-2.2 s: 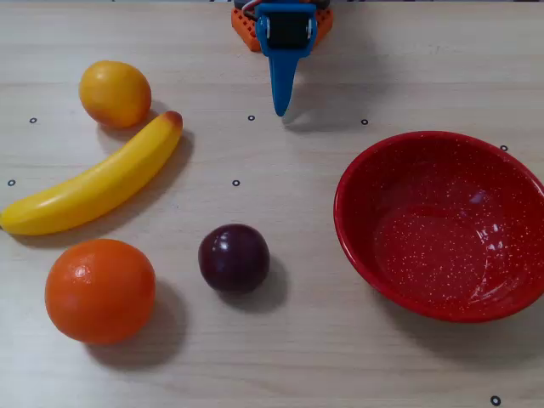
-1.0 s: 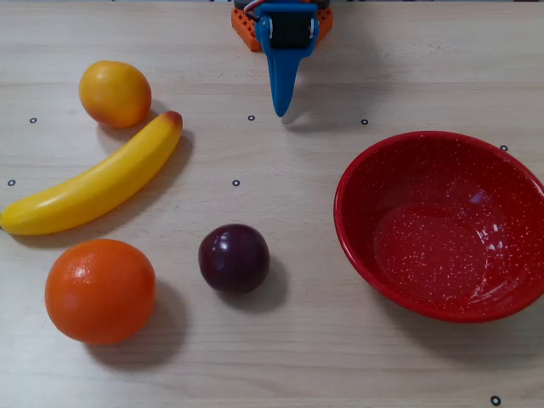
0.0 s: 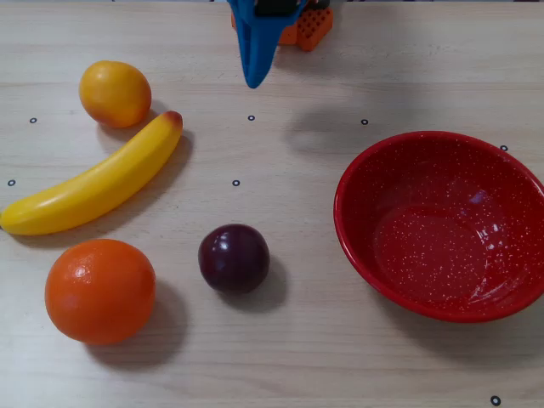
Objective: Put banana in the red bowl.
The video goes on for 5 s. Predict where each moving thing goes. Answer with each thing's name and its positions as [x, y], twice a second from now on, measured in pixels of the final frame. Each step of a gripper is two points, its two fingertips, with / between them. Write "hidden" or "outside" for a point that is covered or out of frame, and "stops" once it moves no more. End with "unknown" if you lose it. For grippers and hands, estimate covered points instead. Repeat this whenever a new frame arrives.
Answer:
yellow banana: [100, 184] [100, 184] [100, 184] [100, 184] [100, 184] [100, 184] [100, 184] [100, 184] [100, 184] [93, 184] [87, 184]
small yellow-orange fruit: [115, 94] [115, 94] [115, 94] [115, 94] [115, 94] [115, 94] [115, 94] [115, 94] [115, 94] [107, 90] [101, 88]
blue robot gripper: [252, 83]/[253, 86] [202, 88]/[202, 92] [137, 123]/[138, 127] [102, 142]/[126, 159] [76, 154]/[128, 190] [71, 145]/[130, 175] [86, 159]/[140, 191] [91, 169]/[140, 208] [89, 172]/[132, 214] [87, 172]/[121, 213] [87, 172]/[116, 212]

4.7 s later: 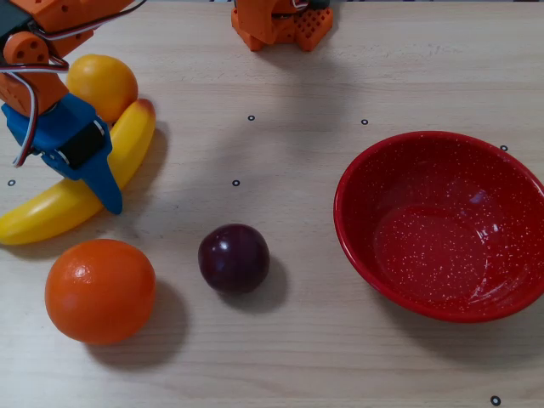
yellow banana: [88, 184] [87, 184] [94, 182] [101, 180] [92, 151] [82, 122] [149, 127] [290, 142] [387, 140] [436, 156] [448, 183]
blue robot gripper: [87, 172]/[116, 212] [87, 172]/[116, 212] [93, 171]/[124, 212] [99, 171]/[131, 212] [89, 144]/[126, 186] [79, 117]/[121, 161] [155, 110]/[211, 159] [285, 123]/[355, 159] [369, 135]/[443, 154] [415, 158]/[483, 162] [425, 189]/[492, 185]

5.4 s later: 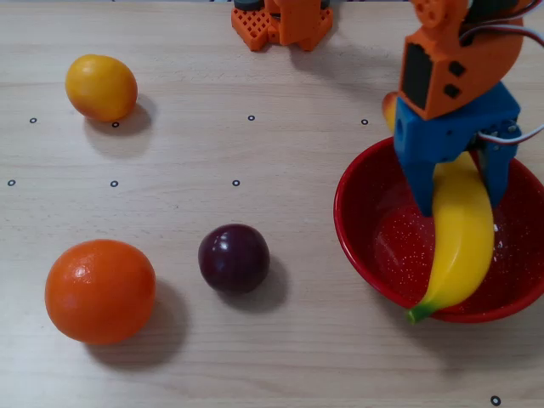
yellow banana: [453, 206] [444, 201] [443, 199] [441, 198] [438, 198] stops
blue robot gripper: [428, 215]/[495, 206] [407, 225]/[486, 211] [416, 234]/[445, 231] [397, 203]/[416, 201] [370, 171]/[380, 171] [322, 136]/[326, 139] [300, 122]/[302, 123] [289, 113]/[291, 116] [286, 110]/[286, 112] [283, 111]/[283, 114] [281, 111]/[281, 115]

